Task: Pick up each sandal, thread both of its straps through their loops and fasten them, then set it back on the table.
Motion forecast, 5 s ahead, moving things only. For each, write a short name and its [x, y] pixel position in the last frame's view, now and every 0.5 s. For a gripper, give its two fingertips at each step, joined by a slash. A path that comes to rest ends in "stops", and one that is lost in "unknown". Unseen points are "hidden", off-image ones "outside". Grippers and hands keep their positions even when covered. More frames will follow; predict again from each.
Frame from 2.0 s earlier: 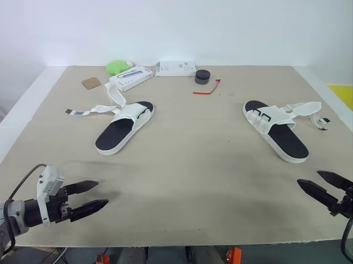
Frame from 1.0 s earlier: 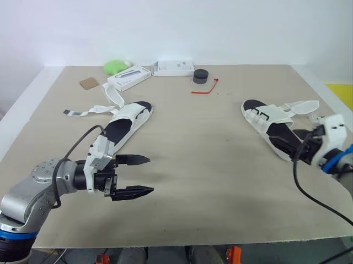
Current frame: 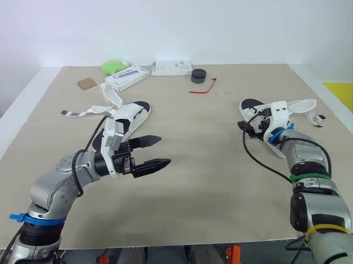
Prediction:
white and black strapped sandal: [273, 129] [247, 140] [221, 151] [199, 161] [198, 170] [196, 170] [192, 159] [193, 157] [194, 157] [196, 158] [198, 161]
left gripper: [162, 138]/[172, 160] [153, 143]/[163, 165] [143, 147]/[154, 169] [139, 153]/[149, 173] [156, 164]/[158, 174] [165, 168]/[163, 172] [164, 159]/[161, 164] [164, 159]/[162, 163] [164, 160]/[162, 164] [165, 160]/[163, 164] [167, 158]/[165, 163]
right gripper: [237, 123]/[258, 114] [221, 141]/[235, 128] [204, 159]/[212, 141] [191, 175]/[194, 154] [190, 185]/[193, 162] [187, 185]/[191, 163] [182, 173]/[186, 153] [182, 172]/[186, 151] [183, 172]/[187, 151] [184, 173]/[189, 152] [185, 176]/[190, 156]

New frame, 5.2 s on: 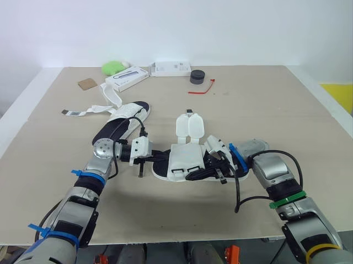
left gripper: [168, 157]/[165, 162] [173, 166]/[171, 170] [173, 166]/[171, 170] [173, 167]/[171, 170] [173, 167]/[171, 171] [173, 169]/[171, 172] [173, 170]/[171, 173] [173, 171]/[171, 174] stops
right gripper: [185, 178]/[190, 157] [185, 180]/[190, 158] [183, 179]/[189, 159] [183, 179]/[188, 158] [187, 174]/[190, 154] [201, 166]/[203, 146] [214, 157]/[217, 138] [224, 148]/[227, 130] [217, 136]/[222, 122] [210, 123]/[217, 114] [196, 124]/[200, 124]

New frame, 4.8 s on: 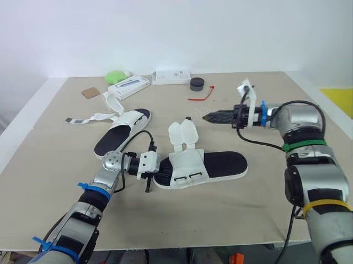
white and black strapped sandal: [199, 167] [200, 167] [200, 167] [201, 166] [204, 170] [206, 172] stops
right gripper: [202, 117]/[206, 116] [188, 135]/[191, 135] [180, 130]/[183, 130] [181, 124]/[183, 123] [188, 157]/[192, 151] [198, 171]/[199, 157] [208, 150]/[210, 140] [208, 146]/[211, 138] [208, 145]/[211, 139] [209, 143]/[211, 141] [210, 141]/[212, 142]

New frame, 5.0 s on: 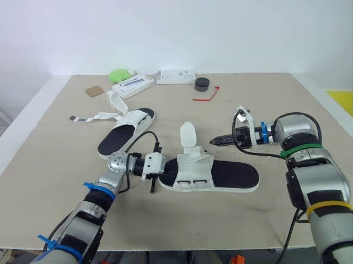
right gripper: [210, 141]/[212, 142] [204, 148]/[206, 151] [198, 148]/[200, 151] [200, 149]/[202, 152] [204, 151]/[205, 153] [198, 148]/[200, 151] [198, 145]/[199, 149] [204, 149]/[205, 149] [213, 156]/[215, 152] [209, 152]/[212, 143] [203, 148]/[208, 131]

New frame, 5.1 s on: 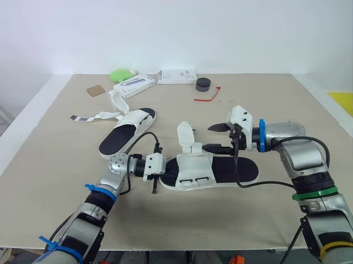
white and black strapped sandal: [207, 170] [207, 170] [207, 170] [210, 171] [211, 172] [212, 172] [212, 172] [213, 172] [216, 174] [217, 175] [218, 175]
left gripper: [180, 173]/[178, 177] [180, 173]/[178, 177] [180, 173]/[178, 177] [182, 175]/[180, 178] [182, 175]/[181, 178] [183, 175]/[181, 178] [184, 174]/[182, 178] [185, 174]/[183, 178] [187, 175]/[185, 178] stops
right gripper: [202, 147]/[207, 129] [193, 153]/[199, 133] [198, 146]/[199, 142] [198, 150]/[200, 148] [202, 144]/[204, 144] [207, 135]/[209, 136] [211, 127]/[213, 129] [212, 152]/[214, 154] [221, 164]/[223, 162] [236, 162]/[240, 153] [242, 159]/[247, 151]

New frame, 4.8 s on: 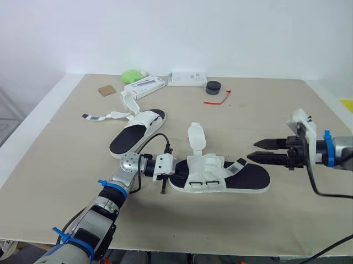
right gripper: [247, 157]/[253, 144] [235, 161]/[238, 161] [237, 160]/[238, 159] [244, 140]/[246, 138] [240, 182]/[240, 179] [250, 230]/[244, 214] [255, 236]/[251, 219] [229, 225]/[231, 211] [227, 227]/[228, 222] [218, 197]/[220, 195] [212, 161]/[213, 160]

